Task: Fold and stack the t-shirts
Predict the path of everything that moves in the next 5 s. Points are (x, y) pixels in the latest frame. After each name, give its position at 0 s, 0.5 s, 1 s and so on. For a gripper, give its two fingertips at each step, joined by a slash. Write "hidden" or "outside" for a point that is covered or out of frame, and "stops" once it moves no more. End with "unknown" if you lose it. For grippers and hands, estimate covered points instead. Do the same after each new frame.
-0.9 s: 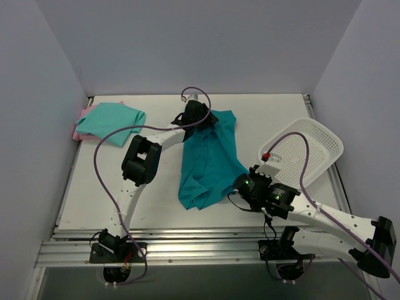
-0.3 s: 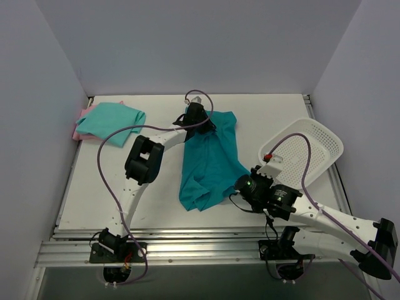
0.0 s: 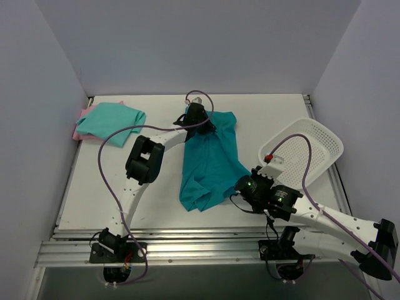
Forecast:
dark teal t-shirt: (211, 161) (211, 167) (197, 164) (175, 170) (181, 174) (195, 174) stops
left gripper: (212, 132)/(216, 129) (198, 125)/(201, 122) (145, 115)/(147, 112) (98, 116)/(99, 113) (128, 116)/(130, 113) (163, 114)/(168, 111) (158, 117)/(166, 112) (154, 121)/(165, 115) (155, 125)/(165, 120) (157, 119)/(167, 114) (154, 123)/(164, 118)
right gripper: (236, 191)/(238, 187) (239, 191)/(241, 188) (246, 166)/(247, 163) (255, 142)/(256, 139) (249, 129)/(251, 127) (236, 127)/(241, 125) (228, 126)/(235, 124) (220, 126)/(230, 124) (223, 125)/(233, 123) (228, 123)/(238, 121) (228, 125)/(238, 123)

